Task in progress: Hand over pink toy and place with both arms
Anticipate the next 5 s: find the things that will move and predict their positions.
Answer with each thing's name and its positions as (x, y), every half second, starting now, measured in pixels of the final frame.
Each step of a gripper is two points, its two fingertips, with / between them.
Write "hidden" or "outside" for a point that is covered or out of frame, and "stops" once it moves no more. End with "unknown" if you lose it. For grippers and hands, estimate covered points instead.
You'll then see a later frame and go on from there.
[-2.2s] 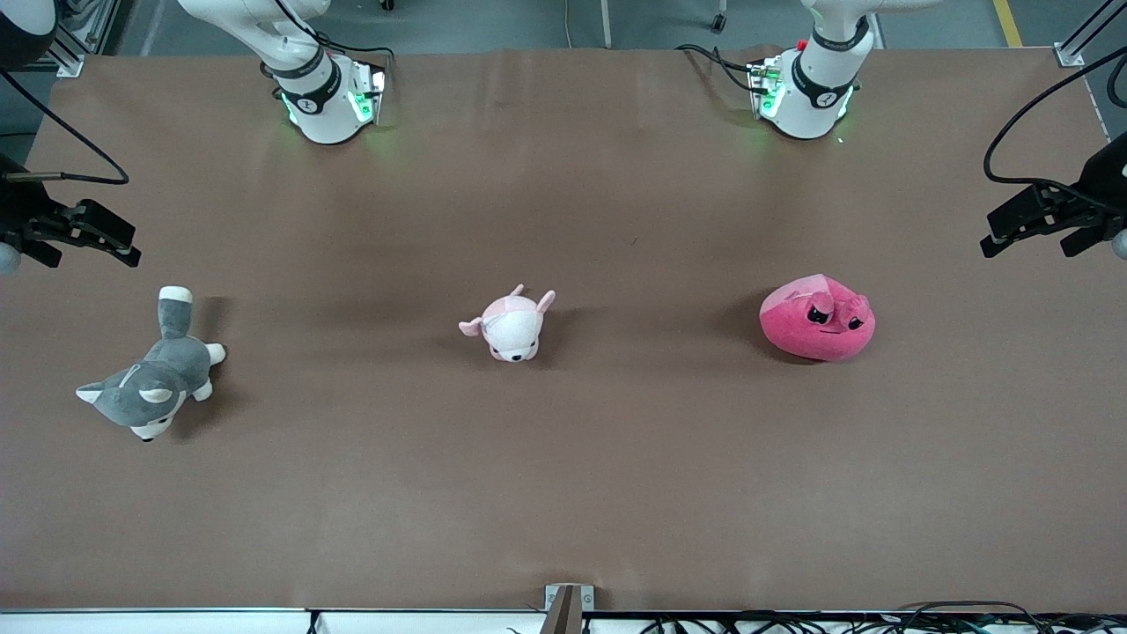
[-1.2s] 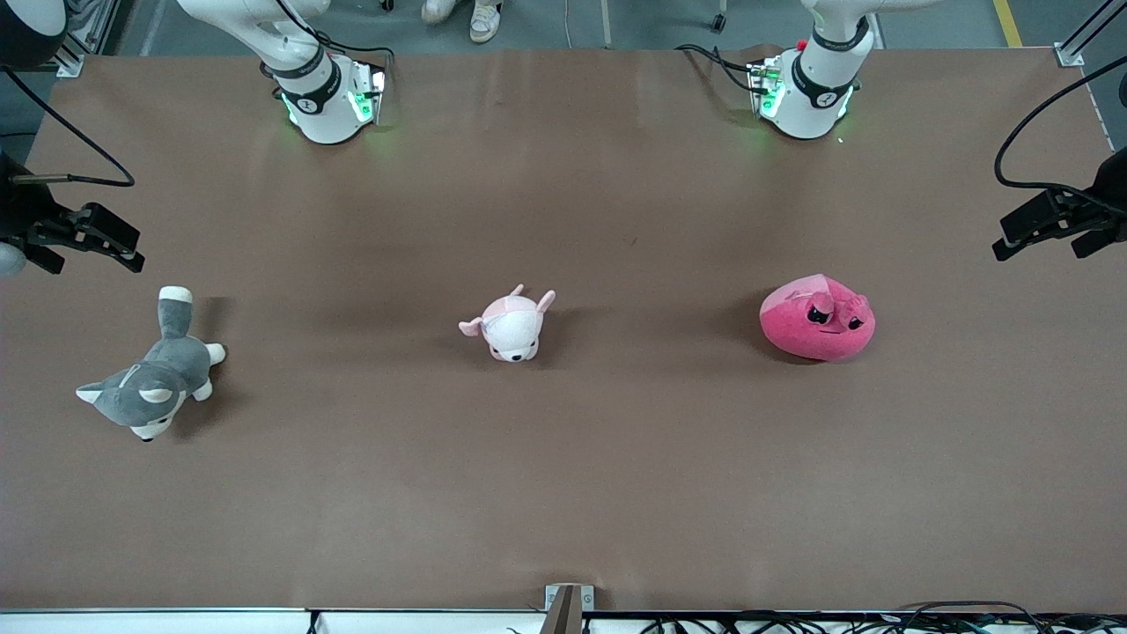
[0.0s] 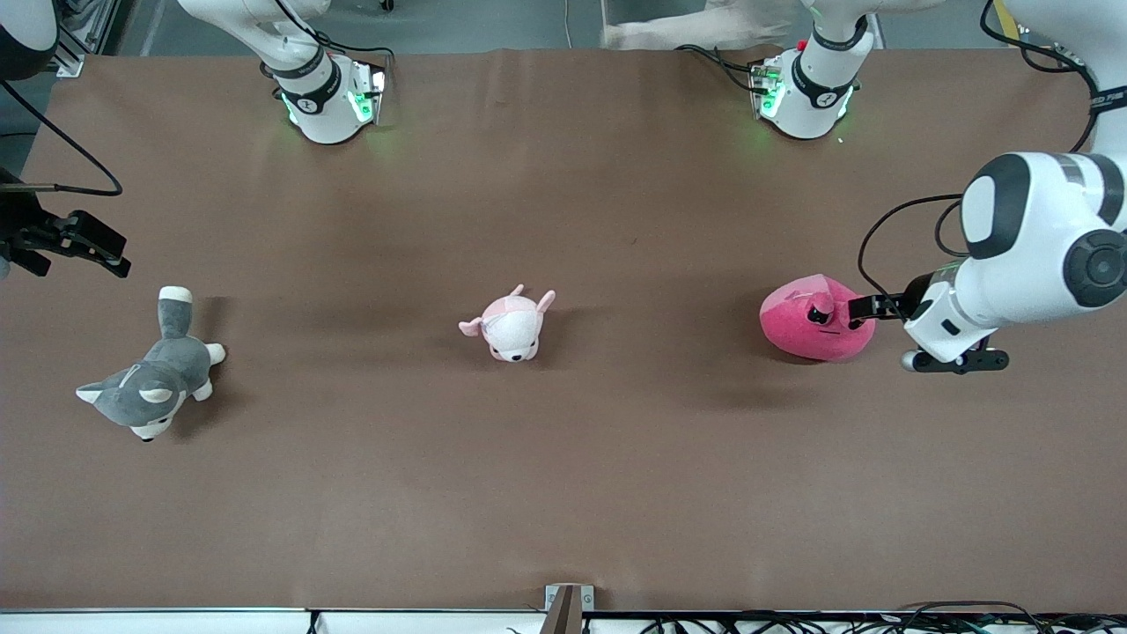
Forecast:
round bright pink plush toy: (817, 319) (818, 319) (820, 333) (794, 339) (695, 289) (571, 245) (486, 239) (469, 242) (456, 245) stops
robot's left gripper: (854, 314)/(908, 312) (842, 311)/(885, 308) (853, 317)/(860, 315) (830, 317)/(836, 315) (721, 261)/(728, 260) (572, 195)/(579, 195) (485, 195)/(492, 195) (449, 203)/(456, 204) stops
robot's right gripper: (49, 270)/(123, 271) (55, 270)/(129, 271) (93, 264)/(165, 261) (157, 265)/(216, 257) (218, 254)/(264, 240) (261, 259)/(300, 243) (313, 258)/(345, 243) (364, 238)/(398, 223) (364, 237)/(400, 224) (375, 226)/(412, 211) (383, 218)/(421, 202)

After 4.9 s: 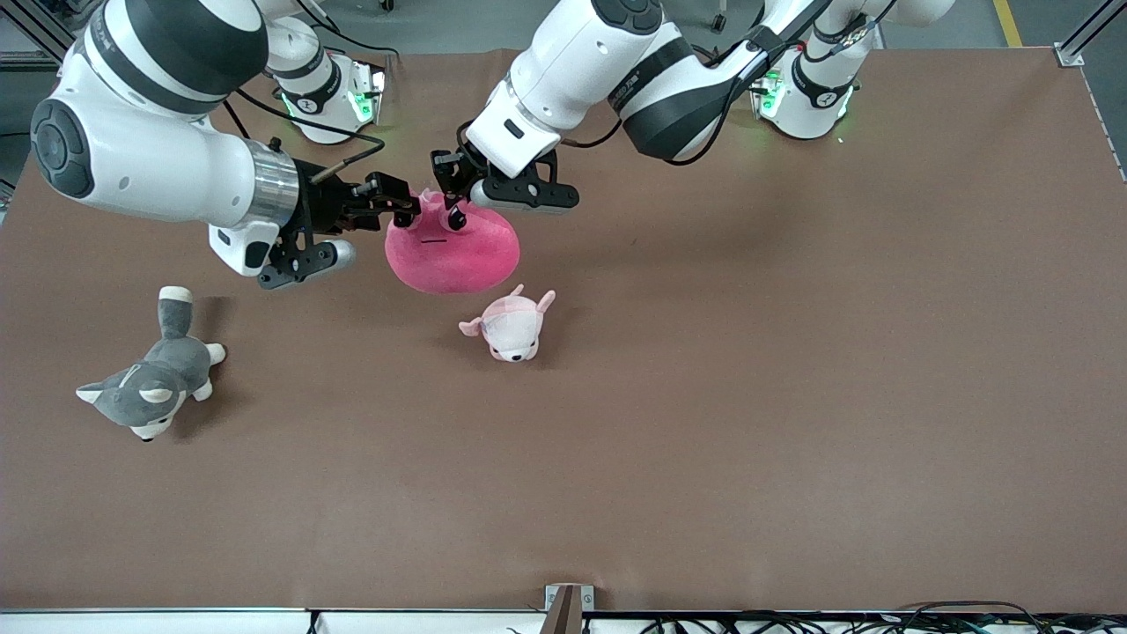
round bright pink plush toy: (453, 245) (453, 245) (455, 245) (407, 259) (342, 277) (276, 296) (314, 347) (303, 382) (308, 380) (313, 376) (319, 371)
robot's left gripper: (447, 204)/(452, 204) (447, 204)/(452, 205) (446, 204)/(452, 205) (444, 204)/(454, 205) (450, 187)/(508, 195) (587, 142)/(661, 148) (776, 125)/(857, 120) (909, 176)/(989, 173) (997, 202)/(1079, 202) (991, 221)/(1072, 223) (998, 241)/(1076, 241)
robot's right gripper: (380, 221)/(418, 206) (383, 217)/(421, 202) (398, 211)/(412, 205) (403, 206)/(407, 204) (368, 221)/(372, 220) (253, 258)/(256, 256) (260, 325)/(262, 323) (274, 355)/(276, 353) (277, 351)/(279, 349) stops

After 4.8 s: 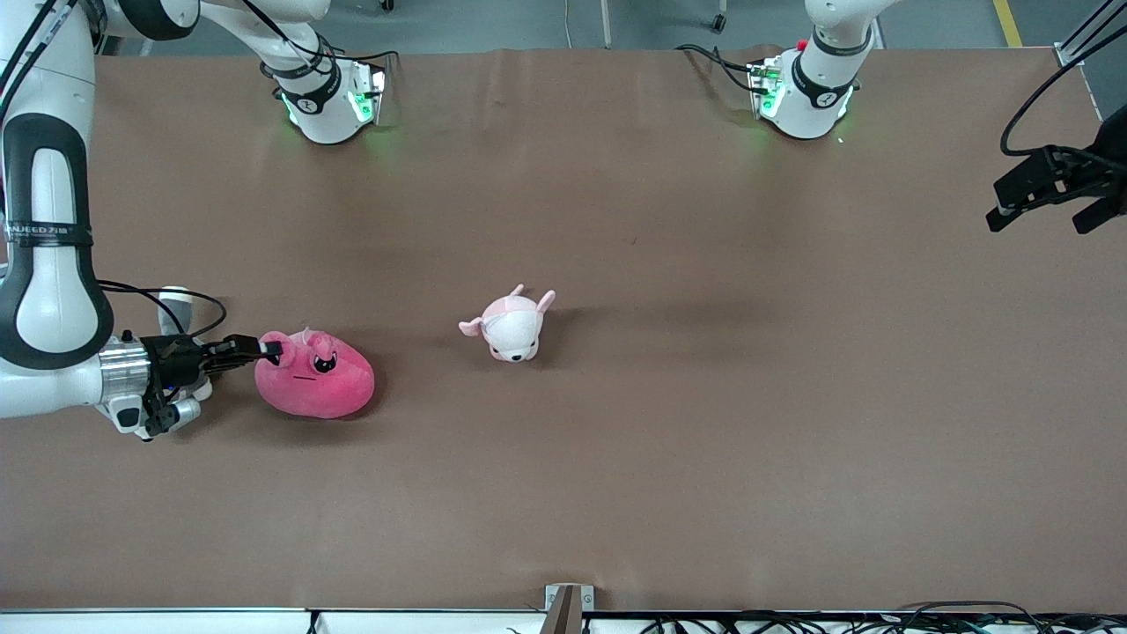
robot's left gripper: (994, 226)/(1074, 228) (998, 247)/(1076, 246) (999, 246)/(1077, 246) (997, 248)/(1075, 247) (996, 250)/(1075, 248) (999, 249)/(1078, 247) (999, 249)/(1079, 247) (996, 243)/(1074, 240) stops
robot's right gripper: (278, 348)/(280, 347) (283, 344)/(285, 343) (287, 345)/(288, 344) (250, 356)/(265, 347) (148, 336)/(192, 321) (99, 327)/(163, 324) (64, 330)/(134, 330) (66, 309)/(137, 309) (78, 286)/(146, 285) stops

